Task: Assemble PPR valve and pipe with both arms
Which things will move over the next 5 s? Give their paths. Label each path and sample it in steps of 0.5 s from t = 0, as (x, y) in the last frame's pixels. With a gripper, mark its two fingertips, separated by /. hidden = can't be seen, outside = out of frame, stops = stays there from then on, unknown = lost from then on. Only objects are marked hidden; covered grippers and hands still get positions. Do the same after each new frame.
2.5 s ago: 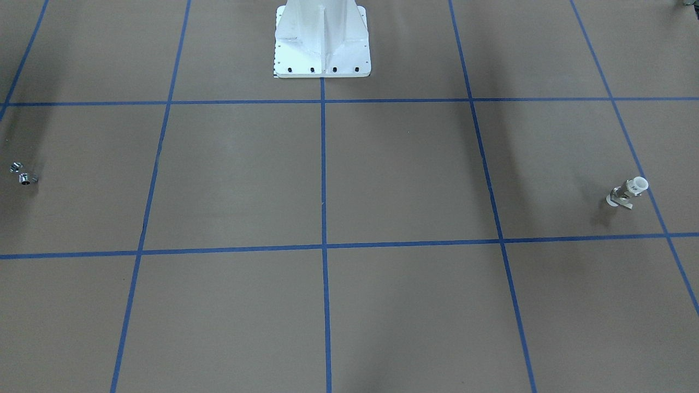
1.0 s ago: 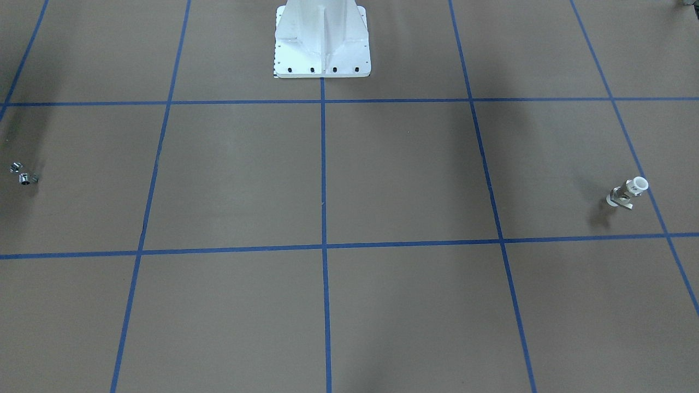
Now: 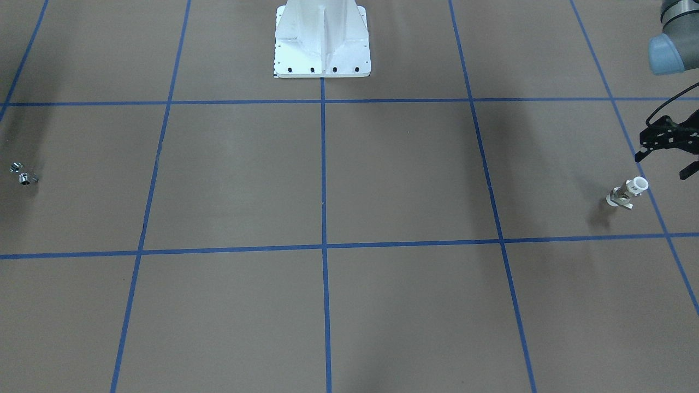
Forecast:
white PPR valve: (626, 193) (626, 193) (626, 193) (626, 193) (626, 193) (626, 193) (623, 195) (621, 196) (615, 198) (541, 210) (456, 205)
robot's left gripper: (680, 177)/(639, 161) (664, 190)/(626, 174) (651, 192)/(614, 176) (646, 193)/(610, 177) (645, 196)/(609, 180) (646, 198)/(611, 182) (647, 199)/(615, 186) (638, 198)/(619, 190) (627, 201)/(608, 195) (554, 213)/(535, 207) (455, 211)/(436, 209)

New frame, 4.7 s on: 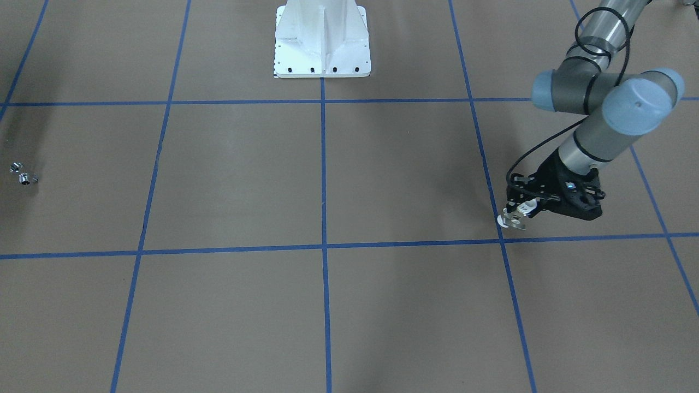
white PPR valve: (517, 214) (428, 201) (363, 193) (343, 195) (322, 196) stops
robot's left gripper: (526, 215)/(508, 211) (426, 204)/(407, 203) (357, 192)/(337, 193) (329, 196)/(309, 197) (331, 197)/(312, 197) (338, 199)/(309, 198) (342, 193)/(301, 191) (409, 161)/(364, 154) (570, 148)/(519, 136) outside/(673, 126) outside

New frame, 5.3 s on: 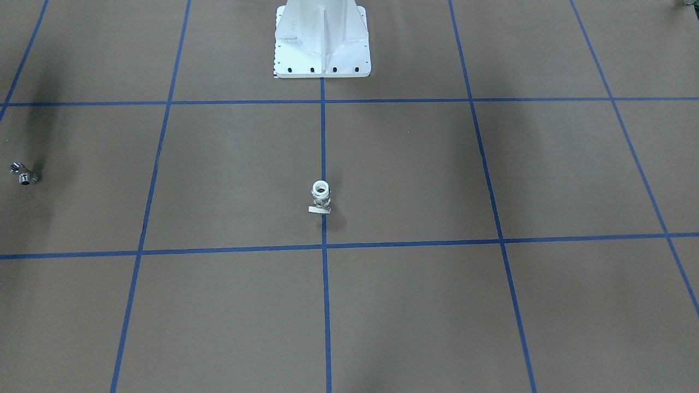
small chrome pipe fitting: (23, 174) (23, 174) (23, 174) (23, 174) (24, 174) (32, 180) (54, 191) (98, 193) (168, 183) (238, 172) (287, 168)
robot's right gripper: outside (21, 161)/outside (35, 164)/outside (38, 166)/(8, 176) (31, 168)/(18, 173) (37, 172)/(25, 176) (57, 189)/(44, 194) (105, 188)/(91, 191) (194, 182)/(181, 182) (262, 167)/(250, 164) (301, 165)/(289, 161)

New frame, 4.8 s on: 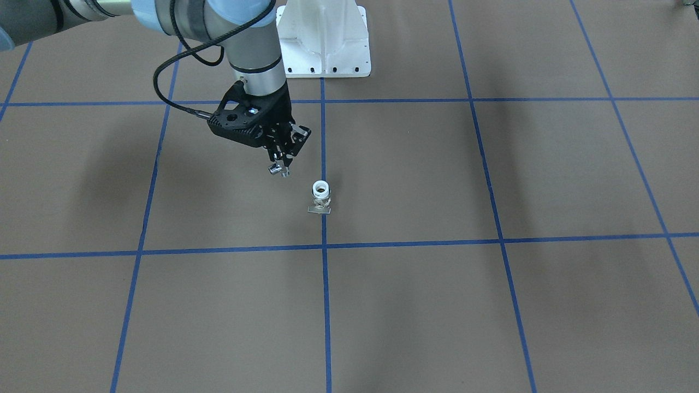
small chrome pipe fitting: (280, 166) (299, 172) (317, 177) (317, 179) stops
robot's right gripper: (289, 166)/(277, 162) (315, 168)/(303, 164) (327, 178)/(315, 173) stops

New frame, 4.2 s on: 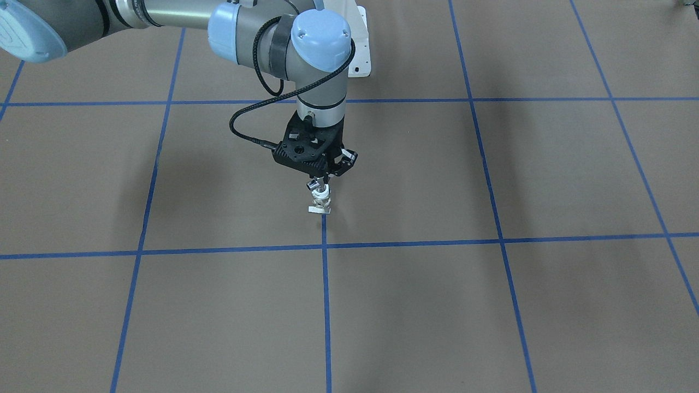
robot's right gripper: (327, 183)/(315, 179) (327, 182)/(315, 178) (327, 185)/(316, 181) (333, 189)/(314, 184) (346, 187)/(306, 176) (320, 196)/(275, 185) (218, 209)/(167, 203) (78, 204)/(19, 208) outside outside outside

